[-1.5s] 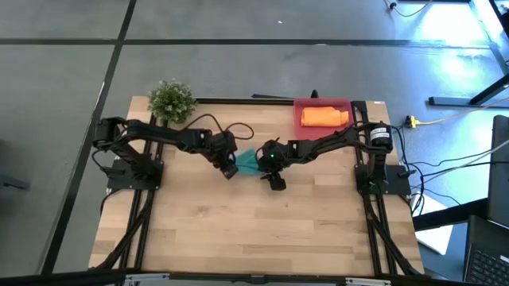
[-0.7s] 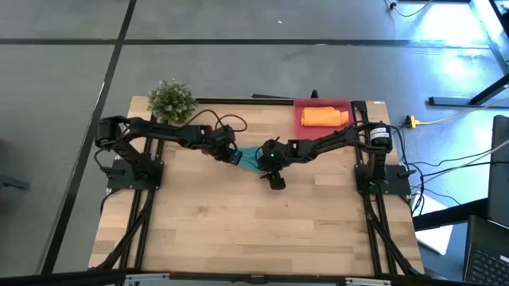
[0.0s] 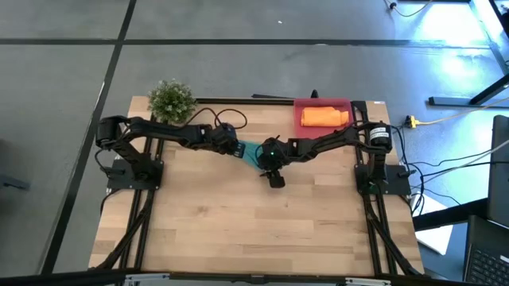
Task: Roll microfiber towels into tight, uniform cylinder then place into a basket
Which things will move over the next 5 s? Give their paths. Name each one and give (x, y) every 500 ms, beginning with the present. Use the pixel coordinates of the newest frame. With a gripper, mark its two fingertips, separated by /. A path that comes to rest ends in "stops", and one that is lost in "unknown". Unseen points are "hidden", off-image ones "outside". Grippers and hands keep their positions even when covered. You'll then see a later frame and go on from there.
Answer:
robot's left gripper: (236, 147)/(236, 147) (243, 142)/(243, 142) (247, 139)/(247, 139) (245, 140)/(245, 140) (245, 143)/(245, 143) (244, 146)/(244, 146) (244, 147)/(244, 147) (244, 147)/(244, 147) (245, 148)/(245, 148) (244, 146)/(244, 146) (242, 143)/(245, 145)
robot's right gripper: (262, 179)/(260, 170) (263, 179)/(260, 171) (263, 180)/(260, 171) (261, 168)/(261, 159) (263, 160)/(263, 159) (262, 148)/(262, 148) (268, 151)/(268, 151) (264, 149)/(264, 149) (264, 150)/(264, 150) (266, 148)/(267, 146) (265, 149)/(267, 146)

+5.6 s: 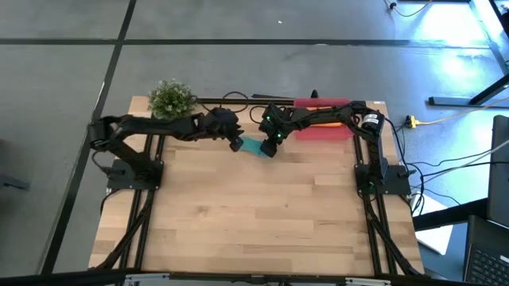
teal microfiber towel: (254, 146) (254, 146) (254, 146) (256, 143) (260, 137) (262, 140) (266, 137) (267, 141) (268, 144) stops
robot's left gripper: (241, 128)/(244, 131) (231, 142)/(232, 147) stops
robot's right gripper: (265, 151)/(267, 146) (265, 151)/(267, 146) (264, 152)/(266, 148) (264, 149)/(267, 145) (267, 142)/(271, 139) (270, 149)/(273, 146) (272, 146)/(275, 143) (269, 160)/(272, 156) (275, 155)/(279, 151) (274, 150)/(279, 147) (272, 149)/(277, 146)

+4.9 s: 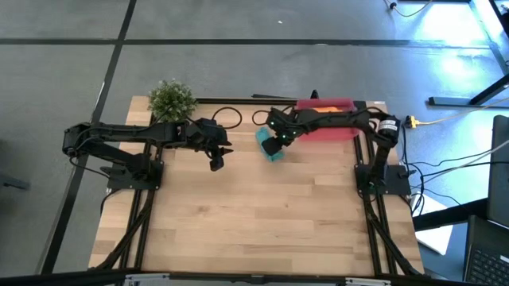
teal microfiber towel: (270, 145) (269, 144) (269, 144) (269, 144) (269, 144) (269, 145) (270, 144) (270, 143) (270, 148) (278, 130) (313, 115)
robot's right gripper: (273, 148)/(278, 145) (269, 141)/(275, 138) (264, 141)/(276, 133) (261, 143)/(275, 134) (260, 149)/(274, 140) (259, 148)/(273, 139) (260, 149)/(273, 138) (264, 146)/(271, 141) (265, 148)/(266, 147) (271, 135)/(271, 133) (304, 119)/(304, 118)

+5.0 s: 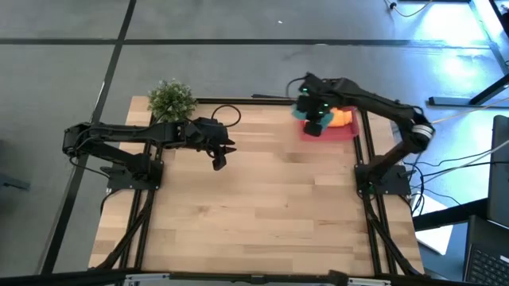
teal microfiber towel: (313, 115) (317, 120) (321, 125) stops
robot's left gripper: (235, 144)/(236, 149) (235, 144)/(236, 149) (235, 144)/(236, 149) (235, 144)/(236, 149) (235, 144)/(236, 149) (235, 144)/(236, 149) (235, 144)/(236, 149) (235, 140)/(235, 142) (215, 126)/(215, 126) (201, 134)/(201, 134) (195, 143)/(195, 143)
robot's right gripper: (304, 119)/(304, 118) (319, 123)/(319, 121) (317, 129)/(317, 128) (318, 133)/(317, 132) (317, 134)/(316, 129) (316, 133)/(314, 125) (315, 121)/(314, 113) (303, 101)/(304, 95) (319, 106)/(319, 106) (322, 136)/(322, 136) (318, 152)/(318, 152)

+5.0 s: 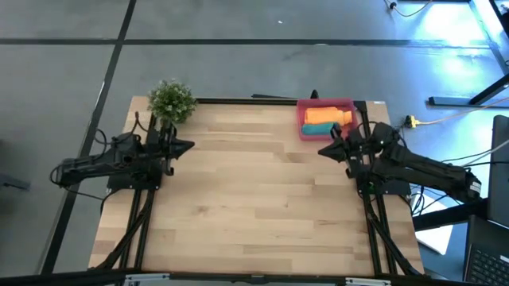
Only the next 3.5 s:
robot's left gripper: (195, 143)/(195, 143) (201, 156)/(201, 156) stops
robot's right gripper: (318, 152)/(318, 152) (314, 157)/(314, 156) (314, 154)/(314, 154) (315, 154)/(315, 153) (329, 151)/(329, 150) stops

